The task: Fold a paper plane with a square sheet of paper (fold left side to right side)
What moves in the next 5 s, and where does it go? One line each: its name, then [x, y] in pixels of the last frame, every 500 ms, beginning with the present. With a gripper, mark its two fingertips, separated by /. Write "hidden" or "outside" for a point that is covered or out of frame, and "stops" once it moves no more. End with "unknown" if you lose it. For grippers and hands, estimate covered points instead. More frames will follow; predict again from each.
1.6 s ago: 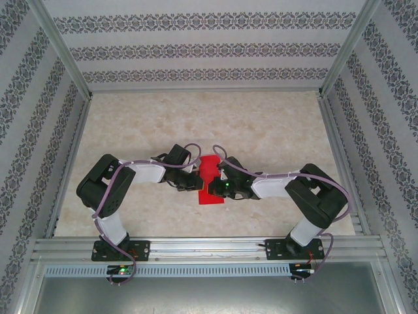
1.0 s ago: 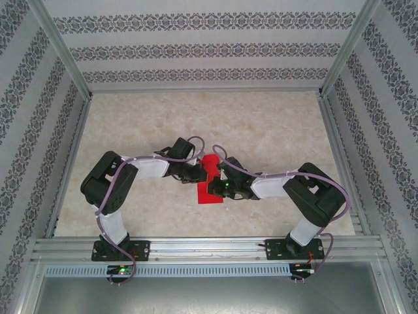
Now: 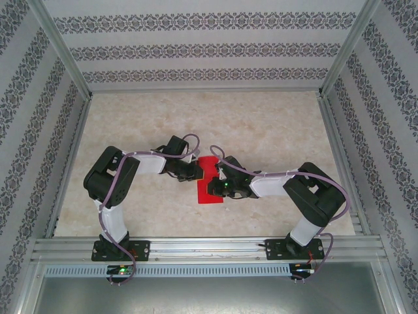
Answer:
robot's left gripper: [203, 177]/[203, 177] [202, 166]/[202, 166] [204, 160]/[204, 160] [204, 154]/[204, 154] [195, 147]/[195, 147] [196, 170]/[196, 170] [204, 177]/[204, 177] stops
robot's right gripper: [209, 191]/[209, 191] [209, 189]/[209, 190] [209, 188]/[210, 188] [210, 188]/[210, 188] [210, 190]/[210, 190] [211, 190]/[211, 190] [211, 190]/[211, 190] [210, 190]/[211, 190] [219, 182]/[226, 184] [222, 192]/[229, 194] [220, 192]/[226, 194]

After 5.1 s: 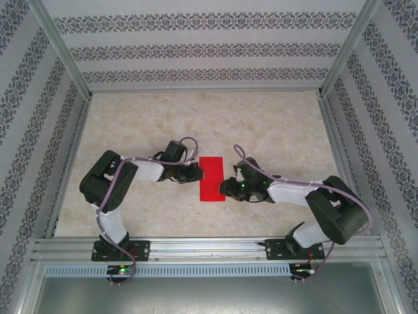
robot's left gripper: [203, 177]/[203, 177] [203, 177]/[203, 177] [203, 177]/[203, 177] [203, 178]/[203, 178] [202, 178]/[202, 178] [197, 168]/[202, 168] [198, 179]/[207, 186] [208, 195]/[217, 208] [210, 189]/[220, 204] [214, 189]/[219, 196] [218, 192]/[220, 194]
robot's right gripper: [220, 192]/[225, 194] [216, 189]/[221, 191] [216, 185]/[221, 188] [217, 177]/[221, 180] [217, 177]/[219, 178] stops

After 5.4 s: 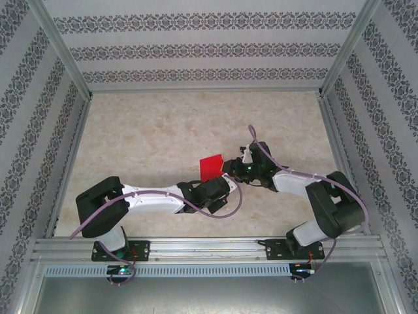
robot's left gripper: [220, 194]/[220, 194] [217, 189]/[217, 189] [216, 190]/[216, 190] [214, 189]/[214, 189] [210, 188]/[210, 188] [206, 187]/[206, 187] [205, 186]/[205, 186] stops
robot's right gripper: [221, 170]/[225, 172] [237, 177]/[238, 178] [225, 196]/[225, 196] [223, 199]/[223, 199] stops

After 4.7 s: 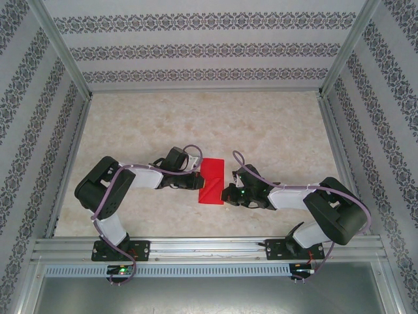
robot's left gripper: [204, 184]/[204, 184] [205, 184]/[205, 184] [205, 184]/[205, 184] [205, 184]/[205, 184] [205, 184]/[205, 184] [205, 184]/[205, 184] [204, 183]/[206, 183] [196, 174]/[199, 174] [199, 189]/[201, 189] [204, 196]/[205, 196] [204, 195]/[206, 195]
robot's right gripper: [221, 198]/[221, 198] [222, 197]/[222, 197] [213, 187]/[213, 187] [207, 187]/[207, 187] stops

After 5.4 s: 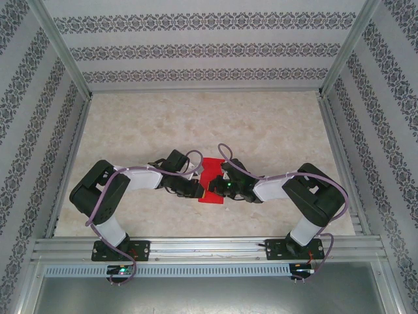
robot's right gripper: [209, 189]/[209, 189] [209, 189]/[209, 189] [209, 187]/[209, 187] [206, 189]/[206, 189] [208, 190]/[208, 190] [212, 187]/[212, 187] [220, 181]/[220, 181] [228, 177]/[228, 177] [225, 173]/[225, 173] [212, 181]/[212, 181] [216, 182]/[216, 182]

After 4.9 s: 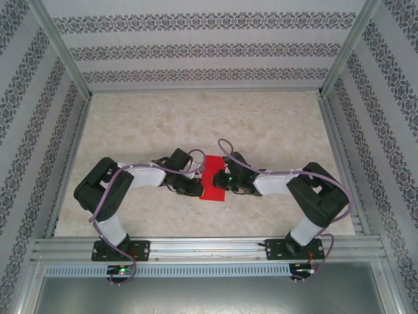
robot's left gripper: [202, 195]/[202, 195] [200, 194]/[200, 194] [208, 191]/[208, 191] [210, 191]/[210, 191] [210, 191]/[210, 191] [208, 193]/[208, 193] [205, 194]/[205, 194] [202, 195]/[202, 195] [200, 195]/[200, 195] [192, 193]/[195, 194] [198, 184]/[205, 185]
robot's right gripper: [214, 181]/[214, 181] [216, 182]/[216, 182] [216, 182]/[216, 182] [216, 182]/[216, 182] [216, 182]/[217, 182] [217, 182]/[217, 183] [217, 183]/[217, 183] [217, 183]/[217, 183] [217, 183]/[217, 183] [220, 182]/[222, 183] [233, 170]/[244, 175]

